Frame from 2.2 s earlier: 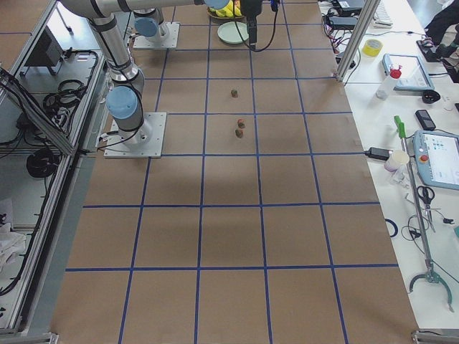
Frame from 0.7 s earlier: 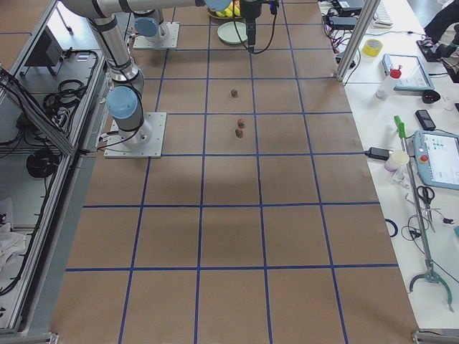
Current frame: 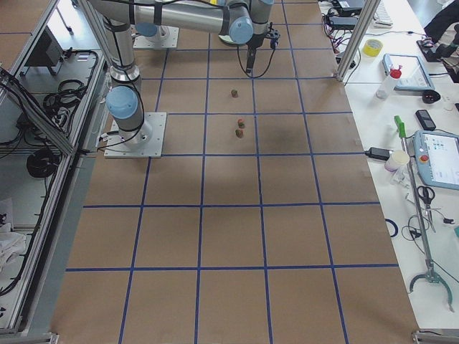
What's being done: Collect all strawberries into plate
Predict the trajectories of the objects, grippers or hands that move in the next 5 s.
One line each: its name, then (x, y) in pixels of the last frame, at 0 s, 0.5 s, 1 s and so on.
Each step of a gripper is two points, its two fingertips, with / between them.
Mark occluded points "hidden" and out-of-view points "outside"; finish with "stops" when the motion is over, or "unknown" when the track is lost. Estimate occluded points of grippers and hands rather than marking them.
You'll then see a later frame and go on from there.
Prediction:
small red strawberry: (234, 93) (234, 93) (234, 93) (234, 93) (236, 82) (237, 71) (237, 65) hidden hidden hidden hidden
robot's right gripper: (249, 59)/(247, 72) (240, 78)/(238, 91) (234, 85)/(232, 97) (233, 90)/(232, 96) (236, 85)/(235, 89) (238, 68)/(236, 73) (238, 63)/(236, 67) (240, 59)/(236, 68) (246, 72)/(244, 84) (244, 99)/(245, 112) (241, 109)/(243, 121)

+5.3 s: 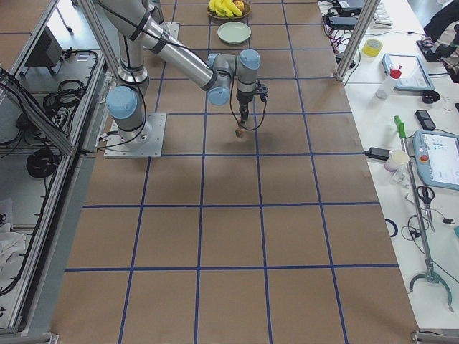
small red strawberry: (241, 123) (241, 123) (241, 122) (243, 97) (245, 72) (246, 56) (247, 61) (247, 62) hidden hidden hidden
robot's right gripper: (241, 112)/(243, 124) (239, 116)/(240, 127) (240, 118)/(240, 124) (247, 95)/(246, 100) (249, 62)/(247, 68) (244, 52)/(242, 57) (240, 58)/(238, 66) (244, 53)/(242, 62) (252, 64)/(251, 73) (247, 97)/(249, 108) (239, 120)/(241, 131)

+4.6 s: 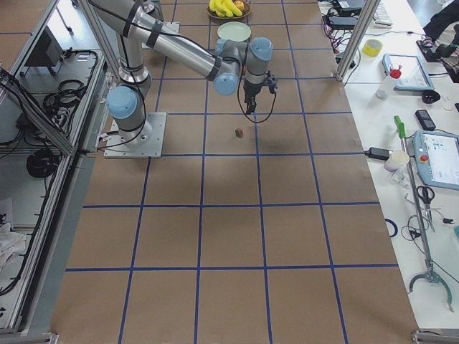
small red strawberry: (239, 133) (239, 133) (239, 132) (240, 130) (241, 97) (239, 79) (234, 72) (229, 66) (226, 67) (222, 68) (219, 68)
robot's right gripper: (247, 102)/(248, 113) (238, 121)/(240, 133) (236, 127)/(237, 137) (239, 128)/(239, 133) (243, 95)/(242, 100) (237, 66)/(236, 71) (232, 59)/(230, 63) (235, 55)/(232, 64) (241, 46)/(237, 58) (246, 39)/(243, 52) (254, 31)/(252, 44)

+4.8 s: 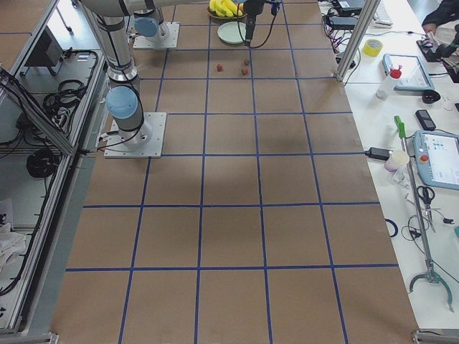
robot's left gripper: outside outside/(244, 4) outside/(244, 10) (243, 16)/(244, 25) (248, 31)/(248, 40) (249, 44)/(246, 51) (249, 51)/(245, 58) (248, 56)/(245, 62) (249, 58)/(248, 60) (256, 34)/(256, 37) (245, 18)/(245, 21)

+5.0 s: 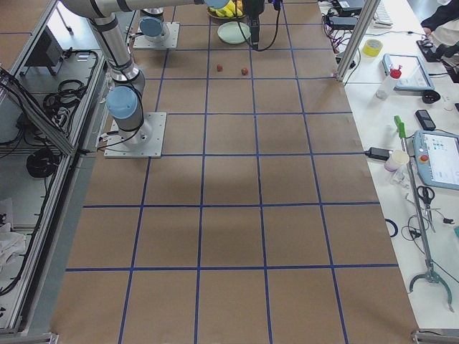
small red strawberry: (219, 68) (219, 68) (219, 68) (219, 68) (219, 68) (219, 68) (219, 68) (219, 68) (219, 68) (222, 67) (230, 60)
robot's left gripper: (245, 18)/(245, 21) (233, 19)/(234, 23) (233, 19)/(233, 26) (237, 23)/(240, 31) (239, 34)/(241, 43) (233, 47)/(237, 56) (224, 57)/(228, 66) (220, 61)/(223, 70) (218, 63)/(220, 71) (218, 65)/(219, 70) (226, 61)/(227, 64)

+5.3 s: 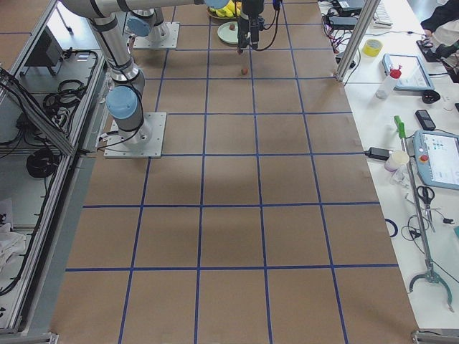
small red strawberry: (240, 51) (240, 38) (240, 26) (241, 31) (243, 36) stops
robot's left gripper: (237, 50)/(239, 53) (247, 23)/(248, 27) (238, 23)/(238, 27) (237, 20)/(237, 29) (248, 20)/(248, 29) (251, 35)/(254, 45) (250, 51)/(256, 60) (246, 62)/(254, 70) (243, 66)/(249, 73) (242, 69)/(247, 73) (245, 67)/(248, 70)

